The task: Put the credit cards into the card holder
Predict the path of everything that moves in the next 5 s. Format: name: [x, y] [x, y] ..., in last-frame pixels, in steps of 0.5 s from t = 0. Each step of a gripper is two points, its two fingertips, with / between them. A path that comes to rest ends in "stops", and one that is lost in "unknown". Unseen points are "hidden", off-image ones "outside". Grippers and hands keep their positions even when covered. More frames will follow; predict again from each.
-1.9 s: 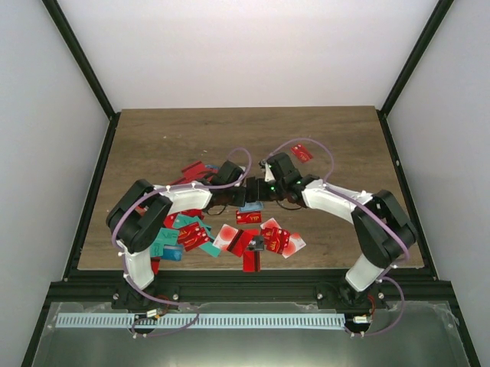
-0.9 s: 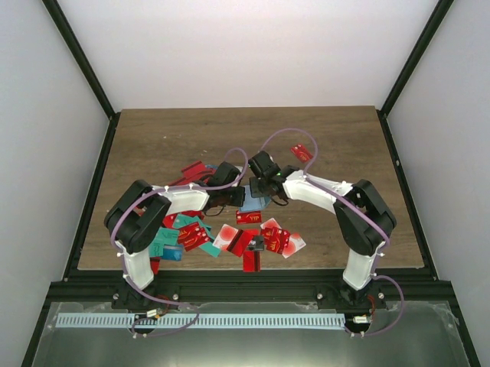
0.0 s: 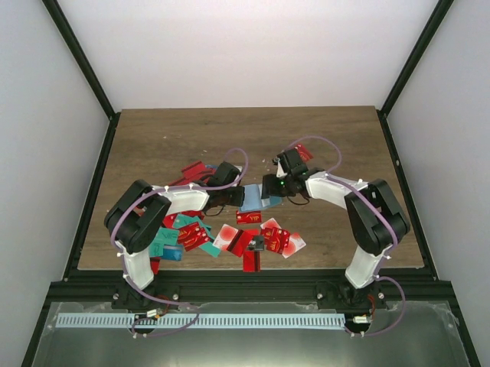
dark grey card with black stripe: [268, 186] [267, 186] [265, 187] [262, 190] [261, 192] [259, 195] [256, 197] stops
robot's right gripper: [267, 188]/[267, 188] [266, 189]/[266, 189] [265, 189]/[265, 189] [262, 192]/[262, 192] [263, 195]/[263, 195] [260, 197]/[260, 197] [259, 199]/[259, 199] [255, 199]/[255, 199] [253, 200]/[259, 202] [260, 200]/[265, 201] [262, 194]/[265, 194]

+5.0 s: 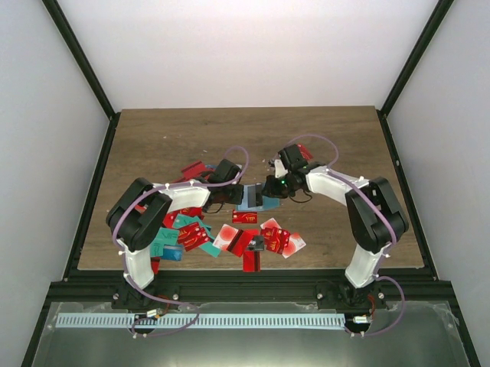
robot's left gripper: [239, 194]/[239, 194] [239, 194]/[239, 194] [239, 194]/[239, 194] [239, 194]/[239, 195] [239, 196]/[239, 196] [237, 192]/[241, 193] [242, 198]/[246, 199] [240, 202]/[245, 202] [237, 203]/[247, 204] [241, 204]/[252, 204] [249, 200]/[258, 200]
robot's right gripper: [262, 193]/[265, 193] [263, 195]/[263, 195] [259, 196]/[259, 196] [257, 199]/[257, 199] [258, 201]/[258, 201] [258, 195]/[258, 195] [255, 197]/[255, 197] [261, 202]/[261, 202] [258, 200]/[258, 200] [258, 200]/[258, 200] [263, 201]/[263, 201]

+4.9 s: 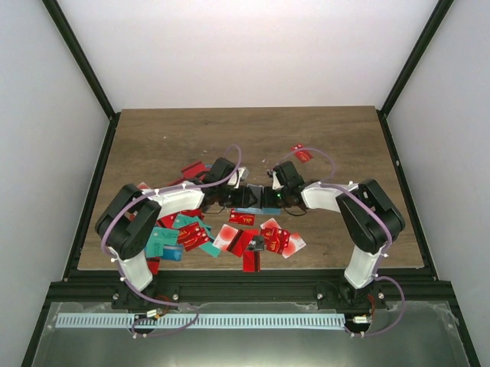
blue card holder: [259, 200] [260, 200] [261, 200] [266, 199] [272, 200] [248, 196] [250, 194] [259, 195] [248, 188] [244, 189] [265, 197]
robot's left gripper: [247, 201]/[257, 201] [257, 195]/[264, 195] [261, 197]/[264, 197] [265, 192]/[269, 193] [266, 192]/[270, 194] [241, 187]/[245, 190] [242, 187]/[249, 190] [257, 192]/[265, 195] [254, 191]/[254, 191] [243, 187]/[250, 193] [257, 191]/[270, 197]
robot's right gripper: [263, 200]/[263, 200] [264, 201]/[264, 201] [266, 202]/[266, 202] [275, 192]/[283, 193] [296, 201]/[304, 203] [294, 200]/[302, 202] [297, 198]/[304, 200] [300, 196]/[306, 199] [298, 198]/[303, 201] [298, 200]/[304, 202] [296, 193]/[301, 196]

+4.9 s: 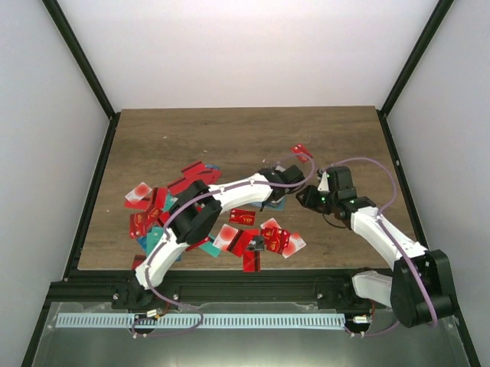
blue card holder: [265, 196] [265, 198] [264, 198] [265, 199] [265, 198] [264, 198] [261, 194] [268, 195] [271, 196] [271, 197] [281, 189]
robot's left gripper: [256, 189]/[268, 196] [250, 185]/[264, 189] [248, 188]/[258, 191] [243, 194]/[256, 197] [228, 186]/[244, 188] [240, 189]/[244, 190] [240, 177]/[241, 177] [260, 178]/[261, 178] [272, 183]/[272, 183] [282, 200]/[283, 201] [279, 175]/[280, 175]
robot's right gripper: [297, 195]/[302, 197] [288, 191]/[293, 194] [272, 192]/[278, 195] [268, 200]/[272, 201] [269, 199]/[271, 200] [269, 199]/[270, 200] [272, 197]/[275, 198] [284, 195]/[289, 196] [278, 195]/[283, 196] [287, 199]/[292, 201] [290, 192]/[295, 194]

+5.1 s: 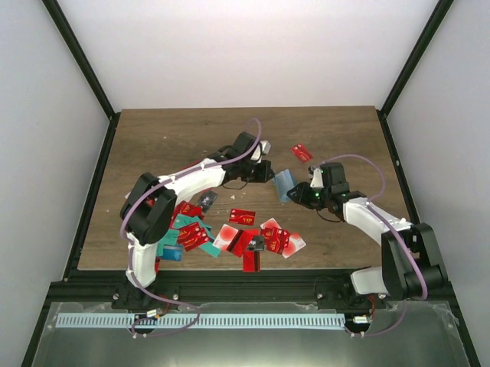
blue card holder: [285, 186] [282, 187] [273, 191] [274, 192] [276, 192] [273, 193] [275, 191] [282, 187] [287, 188] [283, 185] [281, 182]
dark grey card with black stripe: hidden hidden [272, 191] [271, 192] [272, 191] [268, 194] [270, 192] [276, 189] [282, 189] [279, 186] [276, 183]
robot's left gripper: [273, 175]/[273, 175] [269, 184]/[269, 184] [242, 191]/[253, 192] [256, 179]/[265, 180] [264, 172]/[272, 174] [254, 183]/[261, 184] [252, 192]/[258, 192] [258, 188]/[263, 189] [255, 193]/[261, 194] [260, 177]/[267, 178] [262, 179]/[270, 180]
robot's right gripper: [288, 193]/[293, 195] [281, 187]/[285, 189] [277, 182]/[282, 184] [270, 173]/[276, 175] [274, 184]/[279, 186] [272, 187]/[273, 187] [275, 185]/[275, 185] [282, 181]/[282, 181] [289, 183]/[289, 183] [284, 179]/[284, 179] [282, 175]/[282, 175]

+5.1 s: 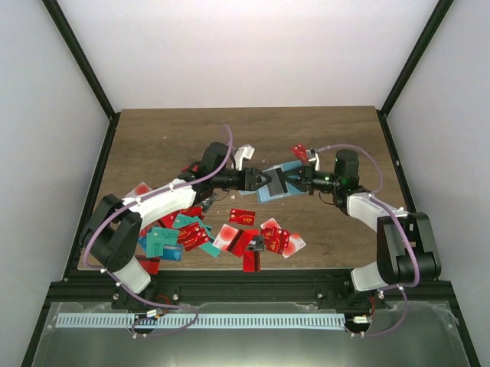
blue card holder: [280, 181] [283, 182] [273, 174] [259, 186] [256, 188] [256, 185] [257, 184] [260, 181] [272, 179] [288, 181] [282, 185]
robot's left gripper: [262, 179]/[271, 179] [272, 179]/[276, 178] [269, 172]/[270, 172] [260, 182]/[261, 182] [258, 182]/[260, 182] [257, 183]/[260, 182] [256, 182]/[259, 182] [253, 182]/[263, 181] [245, 172]/[257, 171] [258, 173]/[268, 173] [254, 173]/[268, 174]
robot's right gripper: [282, 175]/[282, 175] [281, 175]/[281, 175] [281, 175]/[286, 179] [261, 190]/[274, 190] [255, 195]/[272, 192] [251, 192]/[266, 191] [259, 191]/[263, 191] [264, 188]/[264, 188] [277, 181]/[277, 181] [285, 187]/[285, 187] [280, 186]/[280, 186]

